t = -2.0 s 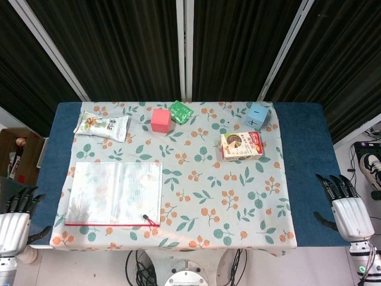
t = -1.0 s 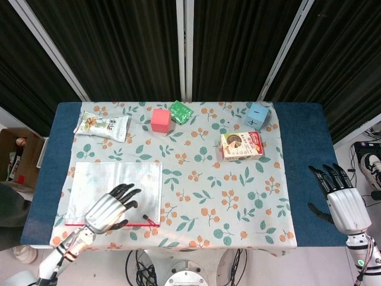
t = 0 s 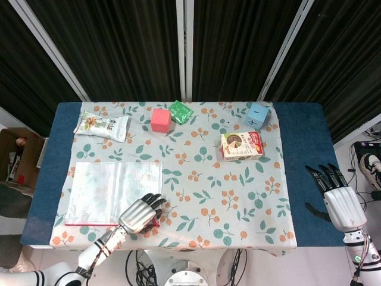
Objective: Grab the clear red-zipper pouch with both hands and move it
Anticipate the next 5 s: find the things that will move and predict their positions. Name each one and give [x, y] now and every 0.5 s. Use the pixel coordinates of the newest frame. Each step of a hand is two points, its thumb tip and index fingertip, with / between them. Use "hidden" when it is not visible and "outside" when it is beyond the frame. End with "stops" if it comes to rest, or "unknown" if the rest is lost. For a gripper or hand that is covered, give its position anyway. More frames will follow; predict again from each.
left robot hand: [154, 225]/[159, 216] [152, 223]/[155, 216] [152, 223]/[155, 217] [152, 223]/[155, 217] [152, 222]/[155, 216] [142, 216]/[142, 211] [130, 209]/[129, 204] [124, 207]/[121, 202] [120, 205]/[118, 201] stops
right robot hand: [305, 203]/[305, 166] [308, 204]/[309, 166] [310, 204]/[312, 166] [311, 203]/[314, 165] [308, 203]/[310, 165] [267, 199]/[252, 170] [213, 198]/[189, 176] [170, 208]/[144, 191] [148, 208]/[129, 195] [141, 206]/[128, 197] [135, 203]/[130, 199]

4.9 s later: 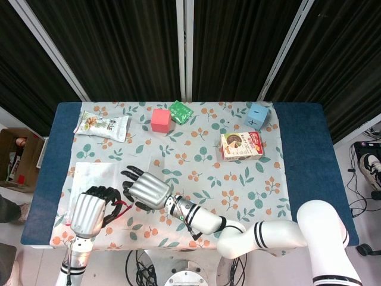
clear red-zipper pouch: [109, 191] [110, 190] [113, 188] [118, 182] [124, 177] [134, 174] [146, 173] [156, 173] [164, 175] [173, 186] [186, 195]
left robot hand: [120, 204]/[117, 201] [117, 203]/[114, 200] [117, 201]/[114, 199] [118, 201]/[114, 199] [117, 202]/[113, 200] [118, 205]/[115, 202] [127, 206]/[124, 202] [128, 204]/[125, 200] [120, 201]/[118, 194] [114, 197]/[111, 173] [93, 194]/[87, 164]
right robot hand: [136, 204]/[131, 200] [130, 199]/[127, 197] [129, 192]/[127, 189] [129, 185]/[127, 182] [129, 179]/[127, 176] [139, 173]/[137, 170] [157, 169]/[155, 166] [174, 168]/[172, 165] [180, 168]/[179, 164] [197, 184]/[187, 171] [234, 194]/[222, 163]

